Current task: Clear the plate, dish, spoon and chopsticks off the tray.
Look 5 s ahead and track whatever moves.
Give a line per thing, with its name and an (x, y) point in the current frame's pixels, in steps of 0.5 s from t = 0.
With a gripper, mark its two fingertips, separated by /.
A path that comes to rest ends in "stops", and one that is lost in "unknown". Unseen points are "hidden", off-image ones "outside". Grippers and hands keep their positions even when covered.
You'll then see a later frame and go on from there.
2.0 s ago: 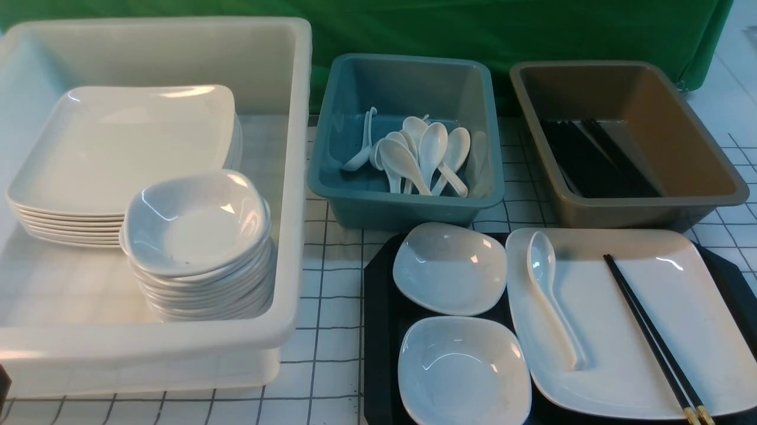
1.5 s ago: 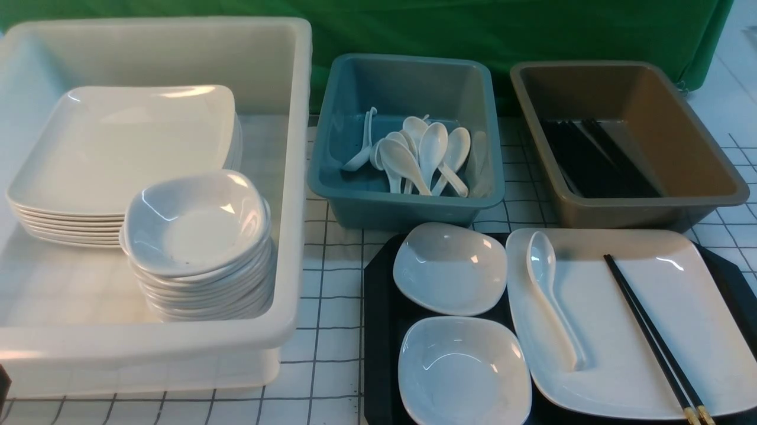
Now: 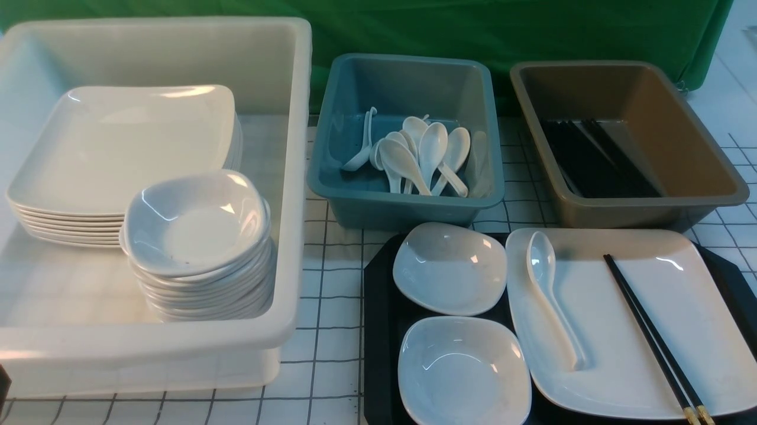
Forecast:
black chopsticks: (656, 341) (656, 341) (656, 341) (656, 341) (656, 341) (665, 340) (701, 297) (692, 73) (654, 107) (615, 141) (595, 159)
robot's right gripper: outside outside outside (738, 367)/(741, 366) (668, 364)/(707, 357) (672, 371)/(690, 368) (707, 335)/(719, 333) (677, 91)/(690, 89) (605, 109)/(616, 109) (595, 154)/(617, 153) (689, 140)/(690, 140)

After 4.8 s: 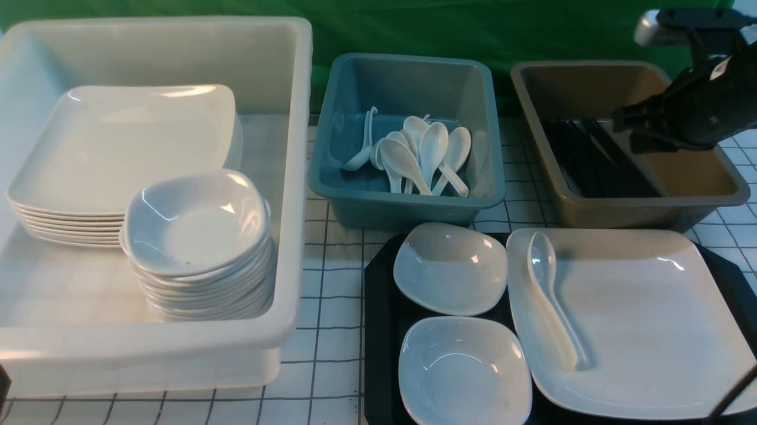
robot's left gripper: outside outside outside outside outside outside outside outside outside outside (35, 363)/(35, 361)
robot's right gripper: (634, 143)/(647, 142) (702, 242)/(702, 242) outside outside outside outside outside outside outside stops

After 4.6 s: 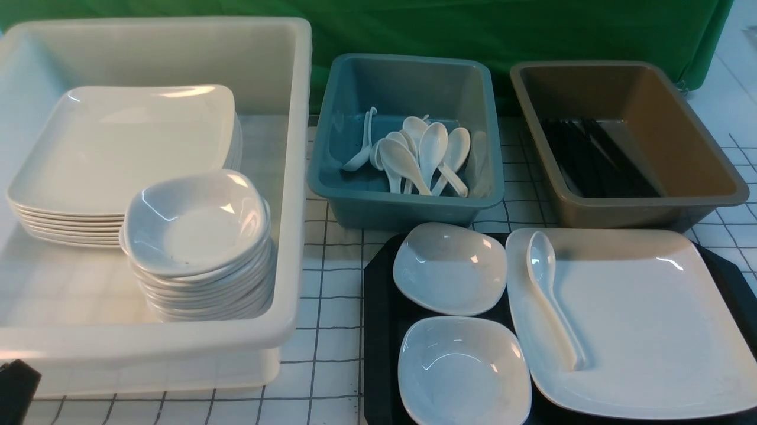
white soup spoon: (551, 295) (551, 295) (551, 295) (551, 295) (551, 295) (549, 297) (551, 186) (503, 87) (449, 125) (435, 159) (435, 159)
robot's left gripper: (17, 375)/(20, 374) (29, 360)/(29, 358) (32, 364)/(32, 361) (53, 377)/(54, 375) (56, 380)/(57, 378) (56, 380)/(56, 378) (55, 380)/(56, 378) (55, 381)/(56, 378) (55, 380)/(56, 378) (5, 334)/(6, 332) (142, 353)/(145, 353)
robot's right gripper: outside outside outside (717, 389)/(718, 389) (567, 336)/(598, 326) (556, 345)/(570, 340) (584, 285)/(595, 281) (501, 116)/(511, 112) (458, 146)/(481, 140) (552, 102)/(553, 102) outside

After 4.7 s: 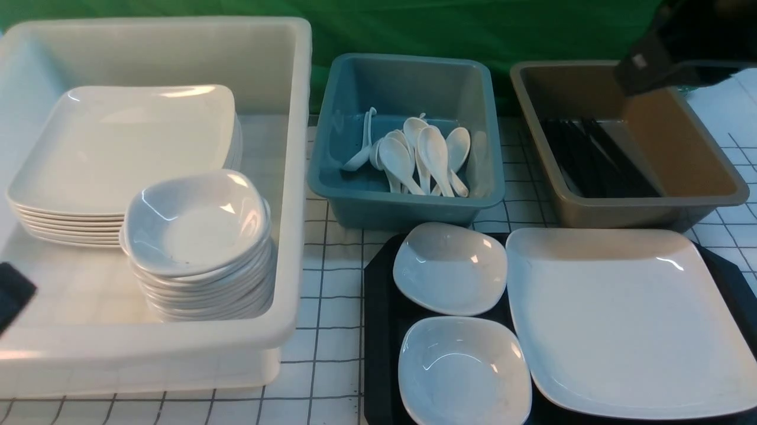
small white dish: (465, 373) (465, 373) (465, 373) (465, 373) (465, 373) (464, 375) (475, 404) (481, 388) (405, 303) (276, 173) (210, 144)
robot's left gripper: outside (221, 291)/(223, 291) (375, 357)/(387, 360) (413, 321)/(449, 341) (420, 316)/(447, 337) (412, 336)/(435, 355) (423, 375)/(438, 385) (433, 361)/(436, 363) (458, 299)/(461, 300) (254, 132)/(257, 132) (84, 131)/(87, 131)
robot's right gripper: (626, 79)/(627, 78) outside outside outside outside outside outside outside stops

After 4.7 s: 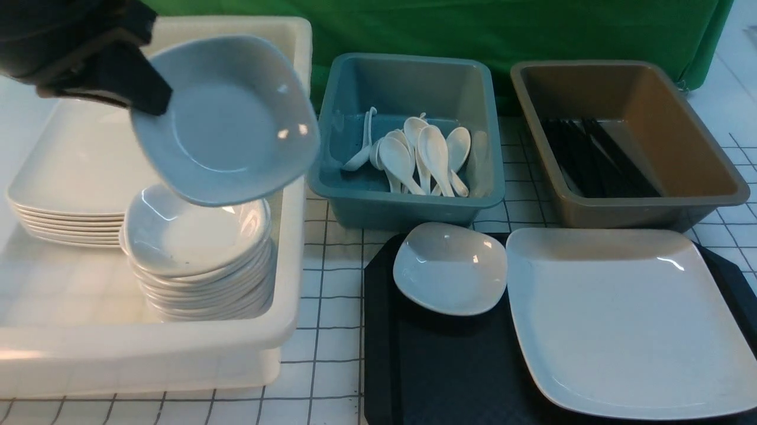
small white dish: (225, 120) (200, 161) (175, 201) (193, 217) stops
small white dish: (451, 269) (451, 269) (451, 269) (451, 269) (451, 269) (451, 269) hidden hidden (448, 266) (442, 251) (424, 198)
robot's left gripper: (157, 99)/(160, 98) (98, 168)/(100, 168) (117, 188)/(124, 185) (50, 160)/(104, 139) (312, 194)/(314, 194) (417, 305)/(434, 326) (451, 280)/(471, 335) (454, 272)/(466, 325) (443, 290)/(452, 312) (459, 307)/(461, 310) (462, 200)/(464, 202)

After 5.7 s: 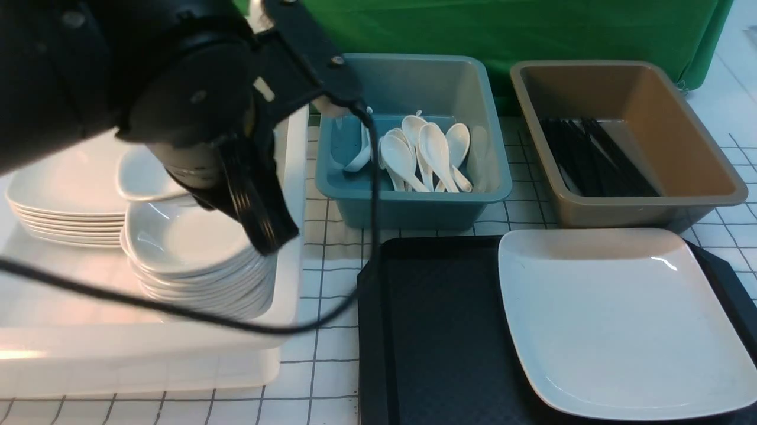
small white dish: (186, 157) (193, 192) (193, 204) (193, 215) stops
large white square plate: (623, 323) (623, 323) (623, 323) (623, 323) (623, 323) (623, 323) (623, 323) (623, 323) (625, 323) (632, 320) (639, 319)
robot's left gripper: (234, 177)/(235, 179) (233, 199)/(235, 200) (234, 211)/(245, 222) (194, 202)/(234, 242) (286, 238)/(319, 253) (471, 316)/(472, 316) (509, 387)/(541, 387) (508, 348)/(549, 344) (519, 352)/(558, 342) (526, 339)/(552, 331) (542, 320)/(546, 319)

